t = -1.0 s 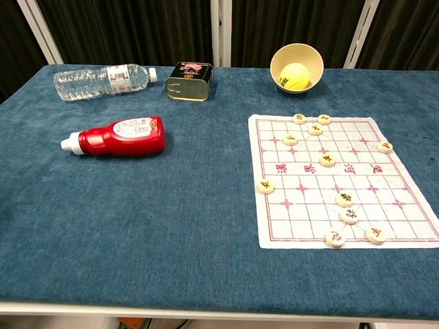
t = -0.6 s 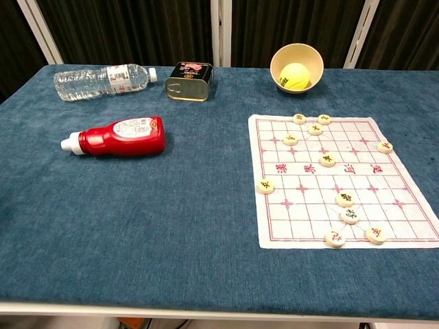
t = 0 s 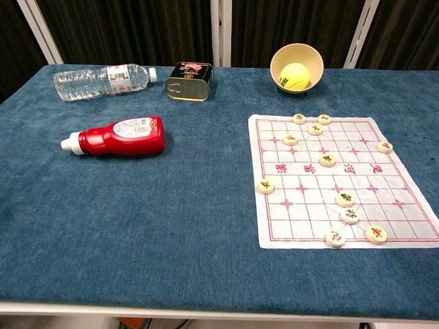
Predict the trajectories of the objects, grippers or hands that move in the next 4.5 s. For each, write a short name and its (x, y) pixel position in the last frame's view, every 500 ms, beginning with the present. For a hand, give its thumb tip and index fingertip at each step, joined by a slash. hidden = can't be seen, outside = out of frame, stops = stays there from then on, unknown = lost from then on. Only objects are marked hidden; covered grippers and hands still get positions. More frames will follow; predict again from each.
round wooden chess piece with black character: (266, 186) (266, 186) (266, 186) (266, 186) (268, 188) (266, 182) (264, 174) stops
five-fingered robot hand: outside (333, 167)/(294, 101) (286, 190)/(254, 149) (274, 199)/(254, 175) (274, 197)/(261, 182) (271, 189)/(259, 174) (269, 182)/(256, 165) (268, 180)/(250, 157) (288, 154)/(264, 113) outside

